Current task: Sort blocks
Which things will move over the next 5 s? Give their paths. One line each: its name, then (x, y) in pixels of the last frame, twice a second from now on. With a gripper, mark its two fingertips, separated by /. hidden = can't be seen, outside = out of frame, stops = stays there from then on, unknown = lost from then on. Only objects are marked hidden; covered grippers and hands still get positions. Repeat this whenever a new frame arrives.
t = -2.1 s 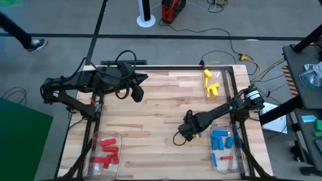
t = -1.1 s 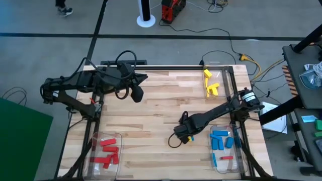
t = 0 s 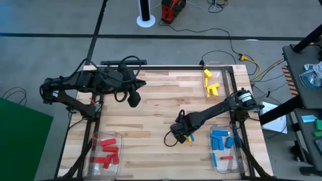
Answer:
yellow block: (188, 137) hidden hidden hidden (180, 135) (193, 115) (210, 89) (212, 92) stops
right gripper: (188, 131)/(184, 138) (185, 131)/(184, 140) (185, 134)/(184, 142) (186, 136)/(185, 141) (182, 133)/(182, 138) (195, 113)/(193, 116) (213, 87)/(208, 88) (216, 87)/(209, 88) (215, 103)/(212, 109) (225, 145)/(224, 152) (229, 153)/(228, 161)

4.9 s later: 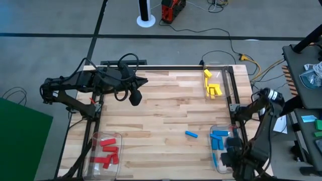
red block: hidden hidden hidden hidden (198, 134) (183, 126) (168, 115) (162, 111) (158, 107) (156, 107) (153, 108)
left gripper: (148, 79)/(148, 81) (148, 79)/(148, 81) (148, 79)/(148, 81) (148, 79)/(148, 81) (149, 81)/(149, 83) (154, 90)/(154, 92) (159, 101)/(159, 103) (160, 102)/(160, 109) (161, 102)/(161, 113) (160, 104)/(161, 112) (156, 108)/(157, 113)
right gripper: (229, 152)/(228, 160) (228, 154)/(227, 162) (228, 156)/(227, 161) (226, 152)/(225, 157) (210, 139)/(209, 144) (185, 123)/(184, 127) (170, 112)/(170, 117) (165, 107)/(164, 113) (160, 104)/(160, 110) (159, 103)/(159, 110) (158, 101)/(158, 109)

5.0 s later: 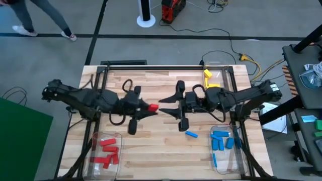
red block: (153, 108) (111, 134) hidden hidden hidden hidden (108, 141) stops
left gripper: (156, 108)/(157, 113) (113, 132)/(112, 137) (105, 140)/(108, 144) (114, 129)/(117, 135) (125, 119)/(127, 128) (133, 114)/(136, 121) (133, 110)/(137, 117) (133, 109)/(137, 116) (134, 107)/(138, 114) (134, 106)/(139, 112) (135, 104)/(139, 111)
right gripper: (158, 101)/(158, 109) (164, 97)/(163, 105) (162, 100)/(161, 106) (167, 100)/(166, 105) (174, 105)/(173, 110) (184, 119)/(182, 126) (190, 129)/(188, 136) (191, 130)/(189, 137) (192, 132)/(191, 137) (202, 135)/(201, 139) (212, 138)/(211, 142)

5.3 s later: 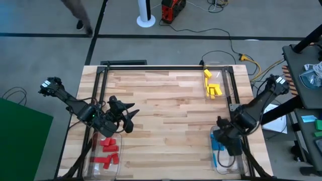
left gripper: (135, 104)/(140, 110) (136, 102)/(141, 109) (138, 102)/(142, 108) (139, 98)/(142, 105) (138, 91)/(139, 98) (137, 84)/(136, 92) (130, 82)/(130, 89) (123, 79)/(123, 85) (115, 77)/(117, 82) (122, 87)/(123, 93) (129, 98)/(129, 104)
right gripper: (218, 139)/(217, 144) (222, 148)/(217, 152) (208, 139)/(205, 142) (196, 123)/(194, 125) (192, 110)/(192, 112) (188, 97)/(189, 99) (203, 100)/(204, 103) (219, 103)/(220, 106) (235, 107)/(235, 110) (227, 108)/(228, 110) (220, 109)/(220, 111)

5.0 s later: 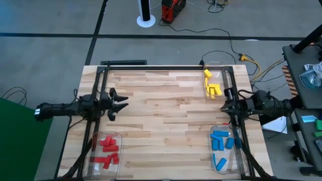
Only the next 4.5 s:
left gripper: (129, 98)/(129, 104) (129, 99)/(129, 105) (130, 99)/(130, 106) (131, 101)/(131, 108) (130, 108)/(129, 115) (130, 105)/(129, 113) stops
right gripper: (220, 109)/(220, 111) (214, 111)/(215, 112) (209, 112)/(209, 114) stops

